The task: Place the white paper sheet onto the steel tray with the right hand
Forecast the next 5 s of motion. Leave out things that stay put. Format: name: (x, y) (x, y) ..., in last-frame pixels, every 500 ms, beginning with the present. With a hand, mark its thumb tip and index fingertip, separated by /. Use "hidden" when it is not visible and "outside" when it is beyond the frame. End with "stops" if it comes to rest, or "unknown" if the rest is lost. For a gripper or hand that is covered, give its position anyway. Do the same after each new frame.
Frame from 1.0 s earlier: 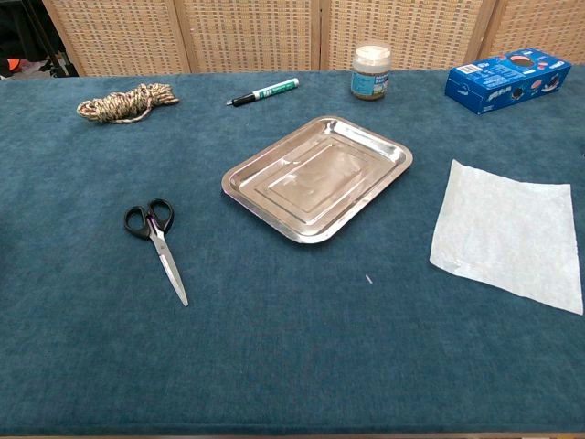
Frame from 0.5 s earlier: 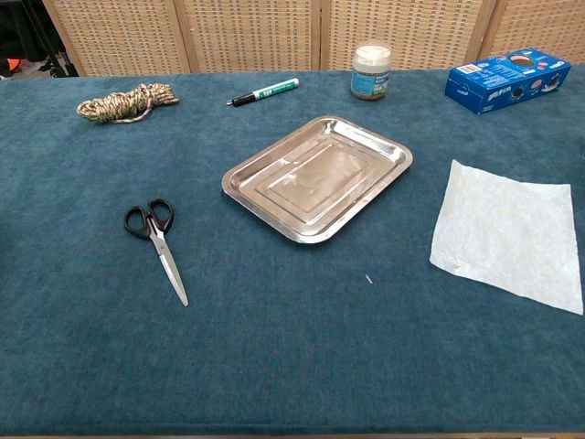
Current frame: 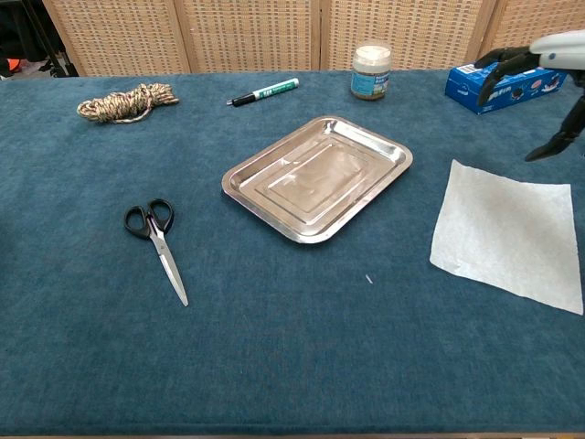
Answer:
white paper sheet: (509, 234) (509, 234) (509, 234) (509, 234) (509, 234) (508, 234) (501, 230) (480, 218) (427, 195) (378, 176) (342, 169)
right robot hand: (526, 159)/(479, 104) (464, 173)/(431, 134) (457, 179)/(429, 147) (458, 184)/(433, 157) (460, 186)/(447, 168) (459, 183)/(458, 172) (456, 176)/(464, 170) (445, 155)/(454, 148) (406, 126)/(414, 119) (365, 112)/(372, 106) (332, 113)/(339, 107)

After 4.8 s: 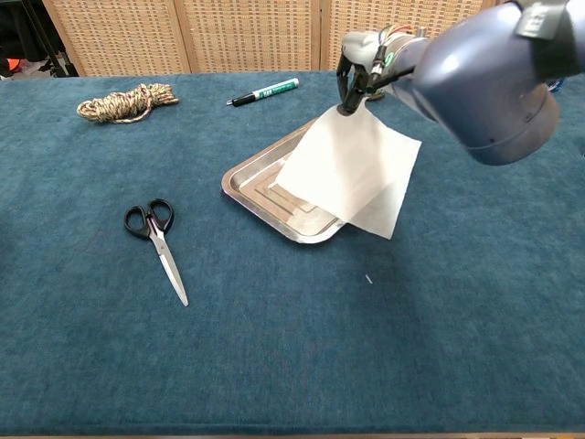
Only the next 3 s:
white paper sheet: (351, 167) (329, 171) (311, 174) (313, 168) (316, 165) (318, 177) (318, 177)
right robot hand: (338, 110)/(345, 103) (323, 118)/(329, 112) (312, 124)/(318, 119) (318, 119)/(324, 116) (328, 117)/(331, 98) (325, 124)/(321, 49) (309, 113)/(300, 31)

